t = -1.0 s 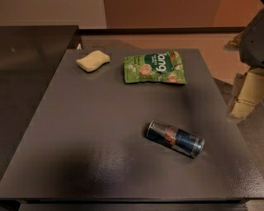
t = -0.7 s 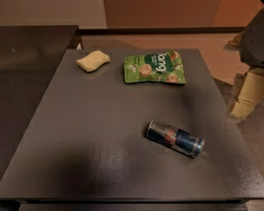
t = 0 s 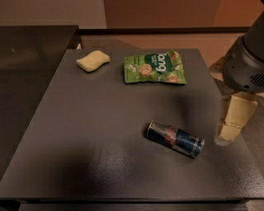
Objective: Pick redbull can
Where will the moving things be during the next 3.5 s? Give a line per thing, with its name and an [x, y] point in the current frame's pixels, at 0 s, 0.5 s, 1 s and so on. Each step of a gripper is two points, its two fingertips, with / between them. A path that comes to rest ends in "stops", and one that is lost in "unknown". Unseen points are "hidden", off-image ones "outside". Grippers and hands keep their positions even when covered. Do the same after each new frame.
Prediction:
blue and silver Red Bull can: [175, 139] [175, 139] [175, 139] [175, 139] [175, 139] [175, 136] [175, 132] [169, 119]
robot gripper: [222, 143]/[211, 69] [205, 158]/[197, 83] [189, 173]/[183, 97] [177, 172]/[177, 104] [170, 168]/[177, 110] [171, 156]/[177, 118] [172, 145]/[177, 125] [166, 132]/[170, 112]

